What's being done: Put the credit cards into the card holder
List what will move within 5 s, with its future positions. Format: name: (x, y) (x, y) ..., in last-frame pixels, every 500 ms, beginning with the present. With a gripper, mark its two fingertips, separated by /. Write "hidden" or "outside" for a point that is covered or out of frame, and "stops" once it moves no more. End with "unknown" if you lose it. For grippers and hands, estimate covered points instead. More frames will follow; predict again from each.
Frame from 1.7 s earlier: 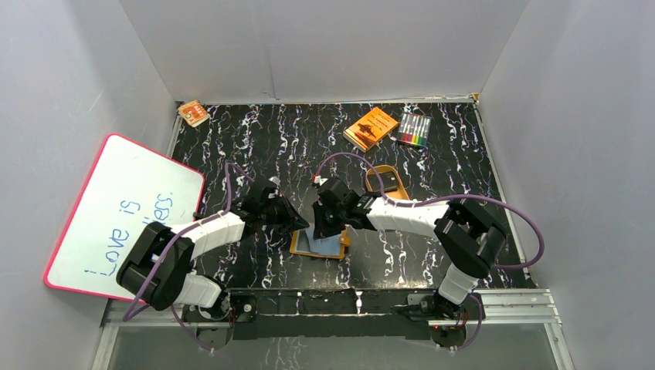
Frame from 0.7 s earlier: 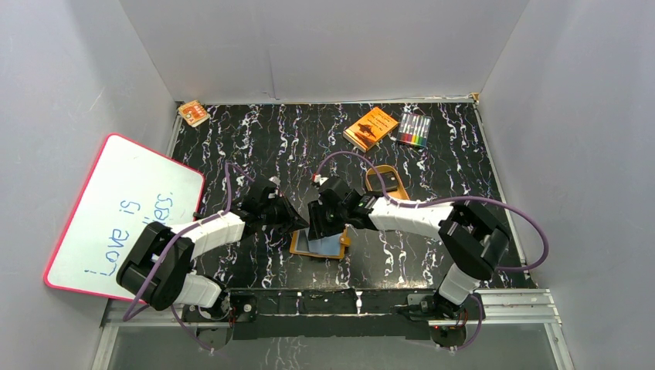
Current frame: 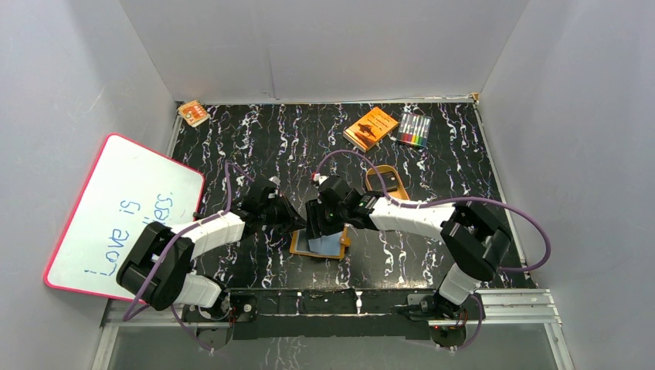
robot's left gripper: (308, 225)/(308, 225) (308, 225)/(308, 225) (308, 224)/(308, 224) (308, 224)/(308, 224) (305, 227)/(308, 224) (298, 231)/(308, 224) (303, 219)/(305, 217) (309, 226)/(309, 226) (307, 229)/(307, 229) (304, 231)/(304, 231) (295, 215)/(310, 207)
robot's right gripper: (306, 237)/(318, 234) (311, 237)/(317, 235) (311, 239)/(315, 237) (309, 240)/(309, 240) (310, 239)/(310, 239) (316, 238)/(316, 238) (323, 236)/(323, 236) (339, 236)/(339, 236) (328, 229)/(335, 228) (335, 243)/(341, 243) (351, 195)/(370, 198)

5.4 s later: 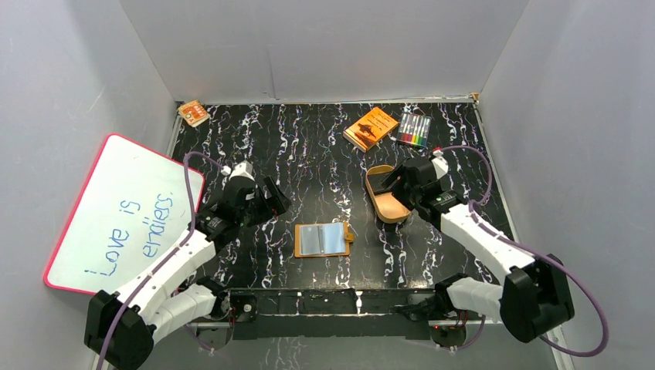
black credit card: (383, 182) (383, 182) (383, 182) (383, 182) (383, 182) (383, 181) (384, 172) (362, 196) (330, 235) stops
robot's left gripper: (268, 212)/(290, 202) (264, 216)/(286, 207) (263, 216)/(285, 207) (263, 217)/(285, 207) (263, 217)/(285, 208) (263, 217)/(285, 208) (263, 217)/(285, 208) (270, 217)/(291, 209) (282, 232)/(299, 223) (282, 234)/(298, 225) (281, 241)/(296, 232)
robot's right gripper: (383, 180)/(397, 194) (385, 178)/(394, 194) (383, 180)/(390, 195) (384, 183)/(387, 191) (386, 186)/(388, 192) (388, 185)/(388, 186) (390, 177)/(390, 177) (358, 184)/(358, 184) (330, 233)/(330, 233) stops

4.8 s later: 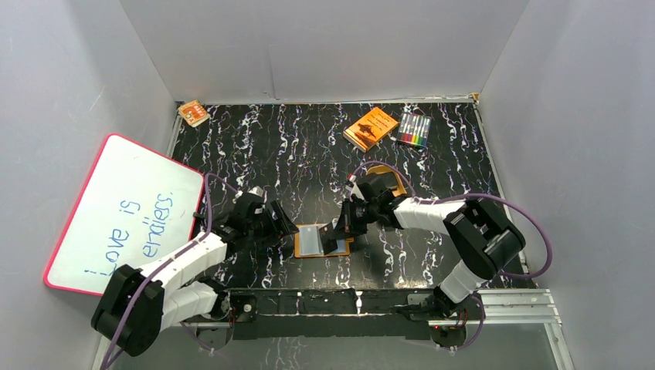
black credit card: (329, 238) (326, 238) (324, 237) (323, 237) (319, 240) (317, 240) stops
robot's left gripper: (281, 239)/(297, 230) (285, 240)/(298, 232) (291, 239)/(299, 234) stops
robot's right gripper: (331, 237)/(331, 237) (328, 236)/(328, 236) (326, 236)/(326, 236) (327, 235)/(327, 235) (324, 238)/(324, 238) (322, 238)/(322, 238) (321, 239)/(321, 239) (317, 240)/(317, 240) (313, 238)/(320, 241) (308, 239)/(316, 241) (306, 237)/(320, 238)

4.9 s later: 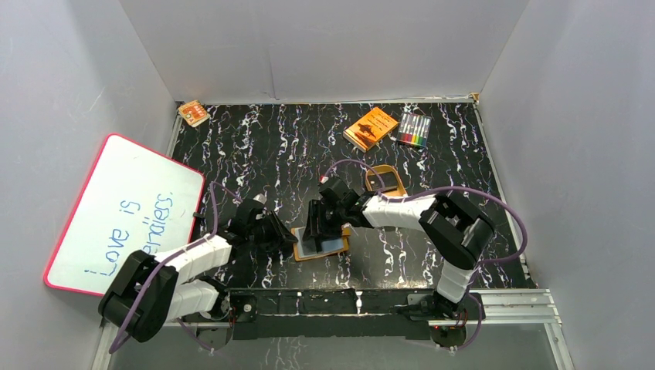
robot's left gripper: (293, 242)/(296, 240) (292, 244)/(295, 241) (292, 243)/(296, 241) (294, 241)/(297, 239) (297, 240)/(300, 238) (299, 240)/(301, 238) (299, 240)/(301, 238) (289, 236)/(295, 232) (277, 217)/(297, 208) (273, 224)/(294, 213) (272, 228)/(291, 217)
robot's right gripper: (304, 238)/(318, 239) (315, 233)/(330, 233) (329, 230)/(333, 230) (333, 231)/(333, 231) (330, 234)/(330, 234) (323, 236)/(323, 236) (318, 237)/(318, 237) (322, 221)/(328, 220) (375, 191)/(393, 200) (384, 182)/(395, 198) (381, 182)/(390, 197)

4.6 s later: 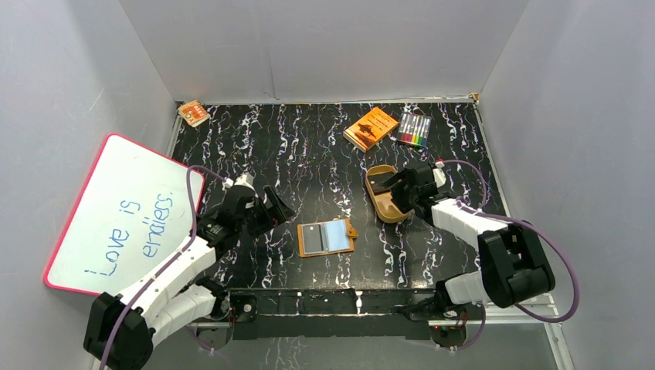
black credit card: (383, 183) (383, 183) (383, 183) (383, 183) (383, 183) (383, 181) (379, 184) (372, 191) (365, 215) (359, 235) (356, 250)
robot's left gripper: (273, 224)/(293, 213) (272, 228)/(291, 216) (272, 228)/(290, 216) (272, 230)/(290, 218) (273, 229)/(291, 217) (274, 229)/(291, 217) (273, 230)/(291, 219) (280, 224)/(298, 215) (303, 227)/(323, 221) (311, 227)/(329, 220) (318, 226)/(335, 220)
robot's right gripper: (383, 182)/(393, 198) (381, 182)/(389, 196) (382, 184)/(385, 191) (383, 186)/(386, 192) (385, 187)/(386, 189) (385, 184)/(385, 184) (391, 175)/(391, 175) (376, 179)/(376, 179) (369, 222)/(369, 222) (357, 240)/(357, 240) (361, 246)/(361, 246)

